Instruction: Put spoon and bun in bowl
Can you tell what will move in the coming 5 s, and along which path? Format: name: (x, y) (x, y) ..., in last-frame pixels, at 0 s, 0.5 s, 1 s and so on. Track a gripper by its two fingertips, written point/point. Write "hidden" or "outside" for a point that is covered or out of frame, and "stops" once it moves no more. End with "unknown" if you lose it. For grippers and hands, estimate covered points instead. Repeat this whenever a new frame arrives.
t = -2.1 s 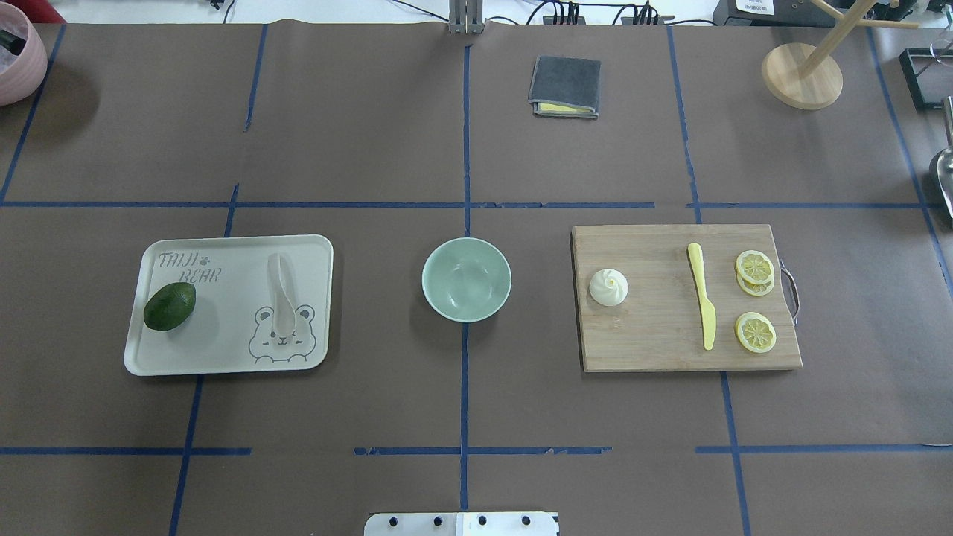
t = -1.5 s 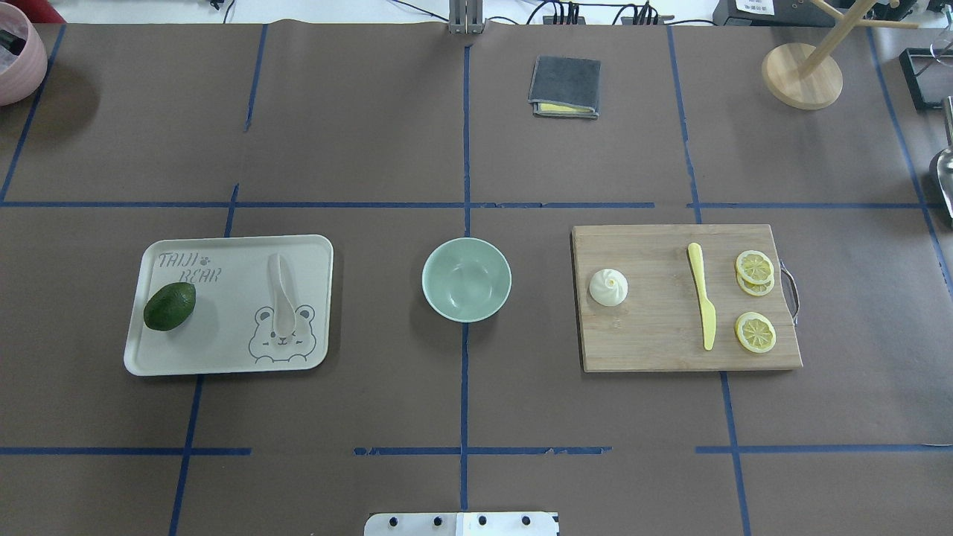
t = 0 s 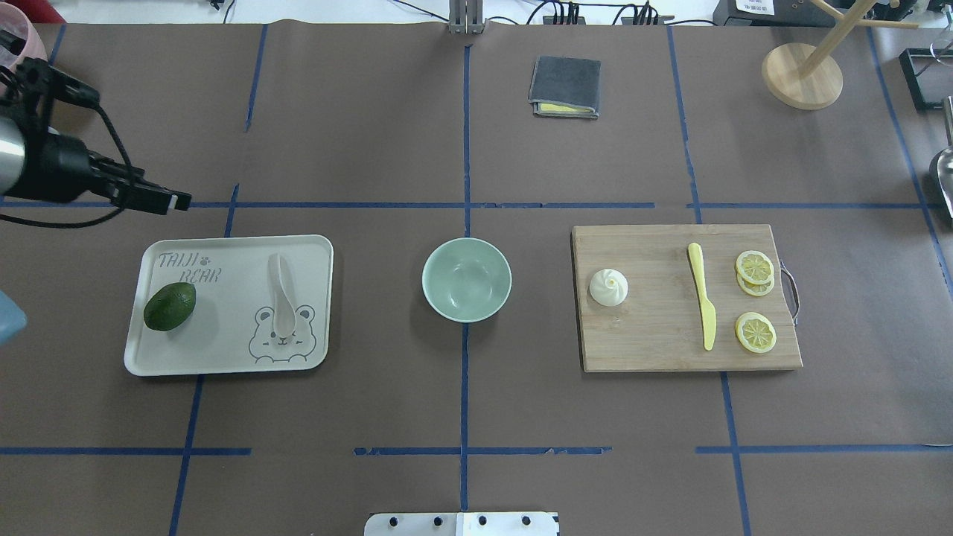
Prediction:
white ceramic spoon: (281, 296) (281, 296) (281, 296) (281, 296) (281, 296) (281, 296) (283, 289) (340, 258) (420, 247) (434, 260) (449, 274)
robot's left gripper: (146, 179)/(189, 202) (202, 232)/(249, 236) (249, 256)/(288, 254) (261, 276)/(299, 275) (266, 282)/(301, 282) (275, 282)/(293, 282) (284, 272)/(293, 272) (334, 238)/(342, 233) (410, 237)/(417, 230) (437, 256)/(445, 250) (422, 264)/(460, 244)

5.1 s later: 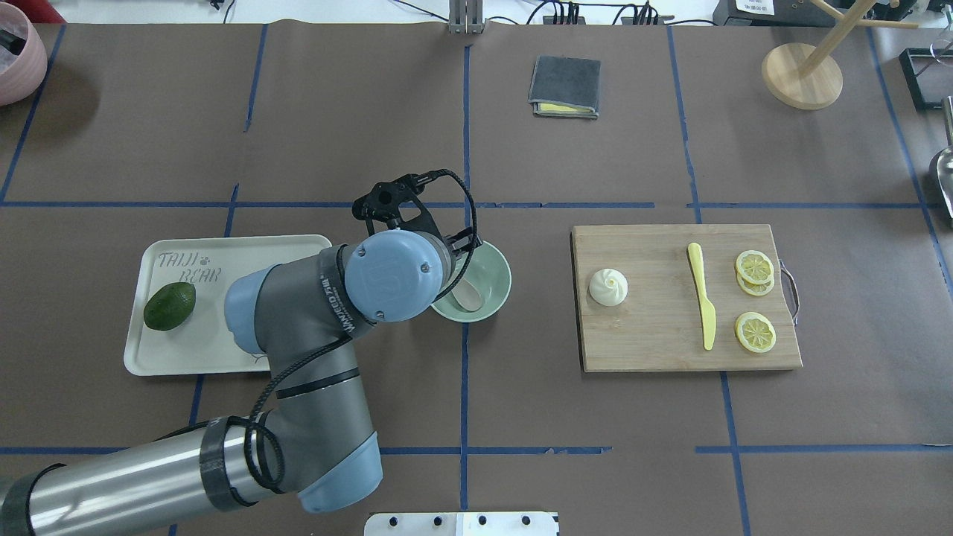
white steamed bun: (608, 287) (608, 287) (608, 287) (608, 287) (608, 287) (608, 287) (608, 287) (608, 287) (590, 288) (538, 288) (486, 289)
robot's left gripper: (417, 265)/(459, 245) (327, 222)/(389, 226) (126, 126)/(181, 157) outside outside outside stops
robot's right gripper: outside outside outside (902, 191)/(948, 169) (786, 216)/(837, 196) (663, 261)/(717, 244) (597, 287)/(650, 271) (594, 289)/(633, 276) (609, 285)/(613, 283) (551, 266)/(555, 266) (474, 263)/(477, 263)

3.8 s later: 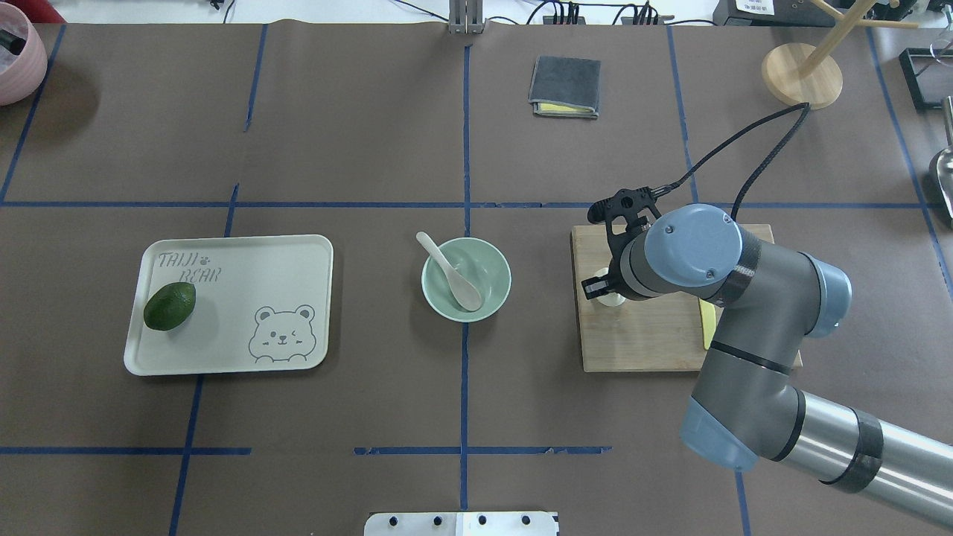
white steamed bun: (608, 287) (556, 288) (504, 288) (472, 290) (485, 292) stops
robot's right gripper: (608, 286)/(619, 283) (581, 275)/(584, 274) (491, 257)/(494, 257) (461, 276)/(481, 275) (492, 238)/(553, 233) (679, 154)/(737, 136) (905, 140)/outside outside outside stops

